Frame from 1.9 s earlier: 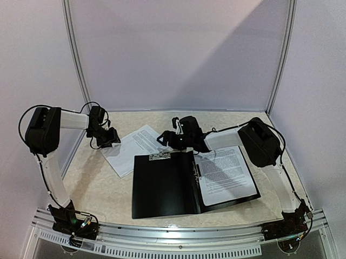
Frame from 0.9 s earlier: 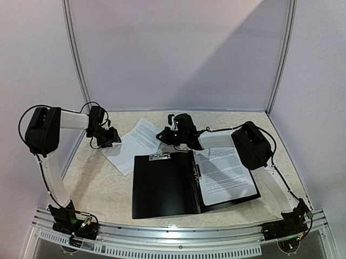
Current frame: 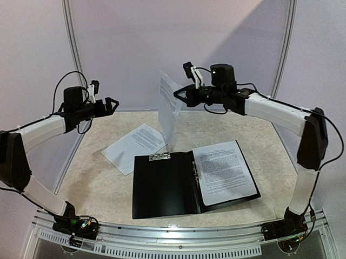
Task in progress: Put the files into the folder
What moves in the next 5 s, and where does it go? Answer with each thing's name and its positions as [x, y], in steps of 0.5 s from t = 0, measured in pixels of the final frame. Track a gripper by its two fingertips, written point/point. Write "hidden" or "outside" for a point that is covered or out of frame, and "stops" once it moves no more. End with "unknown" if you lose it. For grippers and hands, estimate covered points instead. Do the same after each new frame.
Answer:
white printed paper sheet: [169, 110] [171, 125] [190, 144] [205, 160] [202, 163] [201, 163] [201, 158] [201, 154] [216, 131] [234, 144] [235, 156]
robot's left gripper: [104, 106]/[119, 104] [109, 98]/[123, 94] [145, 118]/[152, 134] [166, 137]/[171, 154] [176, 145]/[178, 151] [175, 144]/[175, 144] [170, 139]/[170, 139] [173, 142]/[173, 142] [174, 132]/[180, 144] [160, 133]/[170, 142] [153, 131]/[164, 140]
robot's right gripper: [174, 95]/[174, 95] [185, 108]/[185, 108] [211, 128]/[211, 127] [214, 147]/[214, 147] [213, 148]/[214, 147] [220, 150]/[231, 135] [226, 166]/[236, 149] [221, 160]/[225, 152] [232, 133]/[232, 133] [246, 140]/[246, 140] [244, 156]/[244, 156]

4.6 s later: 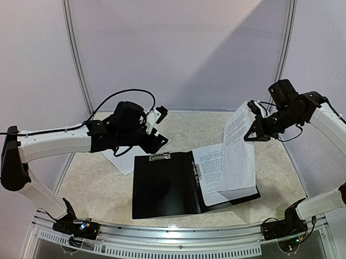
white printed paper sheet: [238, 152] [234, 158] [229, 164] [224, 171] stops
robot's left gripper: [156, 132]/[167, 141] [154, 133]/[164, 141] [156, 138]/[166, 146] [157, 139]/[167, 147] [157, 139]/[167, 147] [158, 140]/[167, 148] [157, 140]/[167, 148] [156, 141]/[166, 149] [173, 144]/[183, 149] [188, 154]/[197, 157] [190, 161]/[199, 164]
robot's right gripper: [245, 139]/[245, 139] [244, 160]/[244, 160] [242, 159]/[242, 159] [237, 158]/[237, 158] [234, 159]/[234, 159] [233, 159]/[233, 159] [232, 160]/[238, 158] [235, 158]/[251, 153] [227, 148]/[237, 146] [215, 159]/[215, 159] [213, 163]/[214, 163]

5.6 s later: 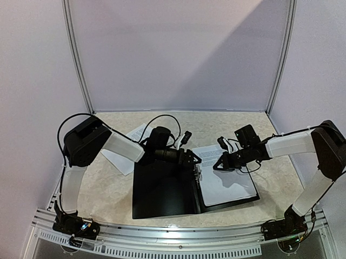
robot's left gripper: [194, 160]/[200, 161] [196, 161]/[200, 160] [196, 170]/[200, 169] [199, 156]/[204, 156] [175, 141]/[186, 141] [171, 151]/[181, 151] [172, 154]/[182, 155] [173, 159]/[183, 160] [174, 159]/[184, 160] [175, 161]/[184, 161] [176, 162]/[185, 163]
robot's right gripper: [214, 168]/[214, 168] [214, 169]/[214, 169] [214, 169]/[214, 169] [210, 159]/[219, 159] [198, 167]/[204, 170] [189, 167]/[192, 170] [190, 169]/[193, 172] [191, 170]/[195, 173] [193, 173]/[195, 174] [193, 174]/[195, 175] [193, 176]/[194, 177]

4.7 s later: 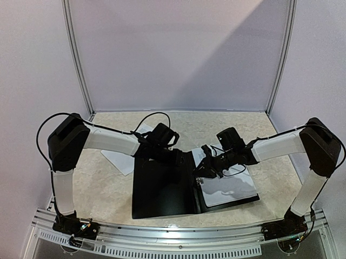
robot's left gripper: [175, 162]/[185, 162] [178, 163]/[188, 163] [187, 166]/[195, 166] [191, 168]/[196, 168] [195, 169]/[198, 168] [197, 168]/[198, 168] stops

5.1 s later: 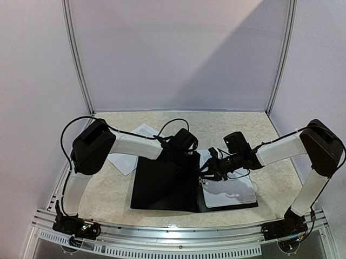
robot's right gripper: [197, 173]/[201, 177] [198, 172]/[202, 176] [199, 171]/[202, 174] [200, 172]/[202, 174] [200, 172]/[201, 174] [200, 174]/[201, 175] [199, 174]/[200, 175] [199, 175]/[200, 177] [197, 179]/[199, 180] [198, 182]/[199, 183] [201, 185]/[202, 186]

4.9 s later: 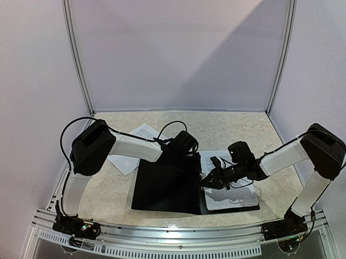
robot's right gripper: [201, 185]/[201, 185] [203, 190]/[204, 190] [202, 193]/[202, 193] [204, 194]/[205, 195] [199, 184]/[201, 186] [196, 180]/[204, 186] [206, 175]/[210, 179] [205, 178]/[207, 180] [206, 178]/[207, 179] [209, 185]/[209, 185] [210, 187]/[210, 187]

